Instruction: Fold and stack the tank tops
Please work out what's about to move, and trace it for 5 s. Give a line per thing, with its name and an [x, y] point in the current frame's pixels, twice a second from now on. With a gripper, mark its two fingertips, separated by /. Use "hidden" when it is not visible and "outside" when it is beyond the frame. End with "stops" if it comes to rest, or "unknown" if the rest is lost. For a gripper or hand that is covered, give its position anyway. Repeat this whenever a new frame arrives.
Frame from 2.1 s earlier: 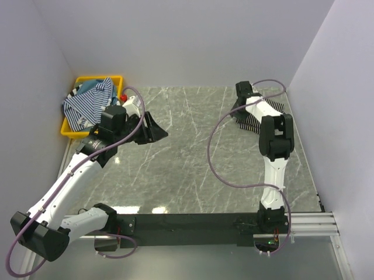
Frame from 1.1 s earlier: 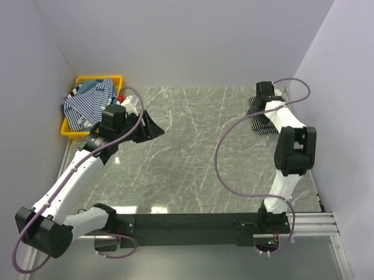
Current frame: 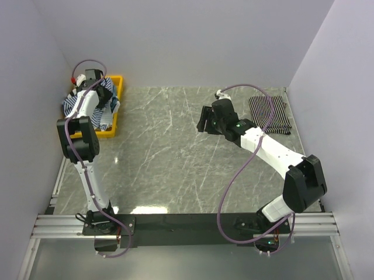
blue and white striped tank top: [92, 106] [92, 106] [96, 100] [125, 89] [182, 103] [181, 120] [176, 125] stops
robot's left gripper: [103, 107]/[109, 99] [105, 102]/[105, 102] [88, 73]/[88, 73] [111, 36]/[111, 36] [164, 57]/[164, 57] [150, 87]/[150, 87] [143, 105]/[148, 99] [138, 99]/[148, 89] [131, 123]/[138, 114] [141, 153]/[147, 148] [149, 145]/[153, 141]
robot's right gripper: [198, 126]/[210, 127] [198, 127]/[210, 129] [197, 127]/[209, 128] [197, 120]/[209, 121] [207, 119]/[219, 121] [207, 136]/[220, 137] [217, 121]/[226, 124] [217, 121]/[223, 124] [214, 124]/[219, 126] [217, 126]/[217, 126] [218, 126]/[218, 126]

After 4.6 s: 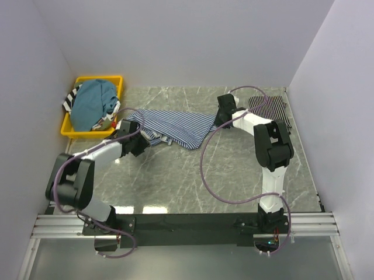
blue and white striped tank top: [174, 126] [174, 126] [174, 122] [175, 116] [182, 102] [187, 82] [184, 64] [187, 106] [185, 142] stops
robot's left gripper: [144, 150]/[149, 145] [150, 144]/[153, 142] [147, 129]/[147, 129] [127, 89]/[127, 89] [124, 78]/[124, 78] [126, 29]/[126, 29] [124, 18]/[124, 18] [141, 123]/[141, 123] [144, 177]/[148, 172] [140, 151]/[145, 146] [137, 120]/[143, 115]
robot's right gripper: [218, 125]/[218, 125] [218, 125]/[218, 125] [223, 121]/[223, 121] [232, 99]/[232, 99] [245, 86]/[245, 86] [242, 37]/[242, 37] [242, 25]/[242, 25] [237, 122]/[237, 122] [234, 165]/[240, 170] [216, 171]/[222, 172] [146, 175]/[151, 174]

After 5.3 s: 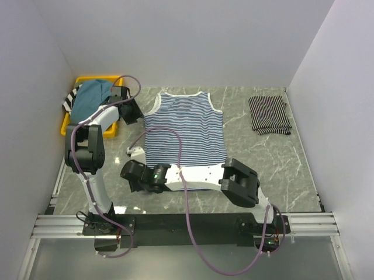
blue and white striped tank top: [185, 143] [185, 143] [185, 143] [188, 144] [190, 144] [191, 145] [191, 145] [189, 146] [185, 148] [187, 149] [191, 150]
robot's left gripper: [138, 121]/[144, 117] [139, 118]/[145, 114] [139, 118]/[146, 114] [139, 118]/[146, 114] [139, 126]/[145, 121] [139, 130]/[144, 126] [140, 131]/[143, 129] [141, 127]/[141, 127] [135, 123]/[135, 123] [156, 109]/[156, 109] [175, 113]/[175, 113]
robot's right gripper: [131, 184]/[138, 182] [139, 190]/[146, 187] [136, 187]/[142, 184] [143, 186]/[143, 186] [170, 196]/[170, 196] [168, 198]/[168, 198] [166, 198]/[166, 198] [164, 199]/[164, 199] [149, 200]/[149, 200] [169, 188]/[169, 188] [185, 190]/[185, 190]

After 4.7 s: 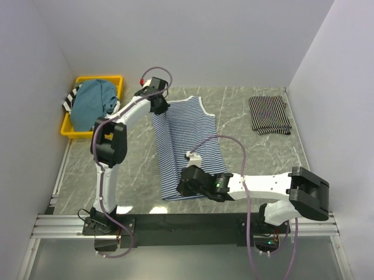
robot's left gripper: [165, 111]/[165, 111] [178, 114]/[178, 114] [178, 117]/[182, 115] [182, 112]/[189, 108] [186, 145]/[193, 142] [176, 167]/[182, 163] [167, 172]/[173, 168] [163, 170]/[167, 167] [183, 167]/[191, 166] [213, 194]/[223, 198] [218, 197]/[228, 201]
robot's right gripper: [178, 189]/[178, 189] [188, 192]/[188, 192] [189, 192]/[192, 192] [210, 166]/[219, 169] [223, 132]/[229, 135] [215, 122]/[221, 125] [212, 119]/[218, 121] [217, 122]/[217, 122] [226, 133]/[226, 133] [226, 128]/[226, 128] [225, 128]/[225, 128]

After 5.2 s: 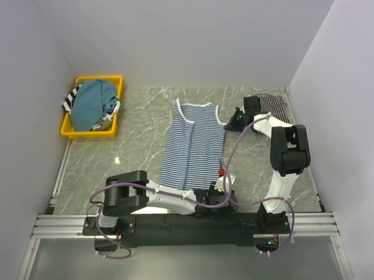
blue and white striped tank top: [193, 155] [194, 156] [193, 155] [187, 155] [185, 156] stops
robot's left gripper: [218, 199]/[227, 203] [222, 201]/[224, 201] [211, 197]/[212, 197] [198, 195]/[198, 195] [185, 198]/[185, 198] [180, 198]/[180, 198] [171, 199]/[178, 198] [181, 192]/[186, 192] [176, 193]/[185, 194] [179, 191]/[182, 192] [177, 191]/[177, 191]
robot's right gripper: [225, 128]/[225, 128] [225, 128]/[225, 128] [226, 127]/[226, 127] [206, 115]/[206, 115] [194, 122]/[194, 122] [192, 122]/[192, 122] [189, 123]/[195, 124] [192, 120]/[197, 122] [203, 135]/[209, 137] [201, 161]/[207, 162] [192, 183]/[198, 183]

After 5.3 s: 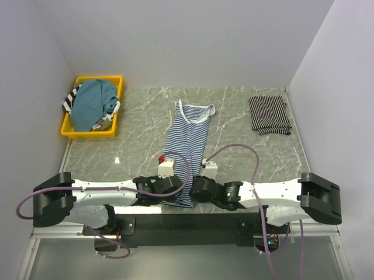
robot's left gripper: [174, 191]/[174, 191] [173, 190]/[175, 190] [175, 193]/[181, 193] [178, 194]/[178, 194] [177, 192]/[177, 192] [172, 194]/[172, 194] [173, 194]/[173, 194] [171, 197]/[171, 197] [170, 194]/[176, 194] [154, 185]/[160, 182] [146, 194]/[156, 190]
robot's right gripper: [189, 193]/[197, 193] [183, 201]/[193, 199] [182, 200]/[193, 198] [187, 203]/[196, 202] [193, 204]/[195, 204] [190, 206]/[197, 205] [192, 191]/[197, 191] [189, 200]/[191, 199] [200, 198]/[204, 198] [188, 193]/[191, 193] [183, 203]/[185, 203]

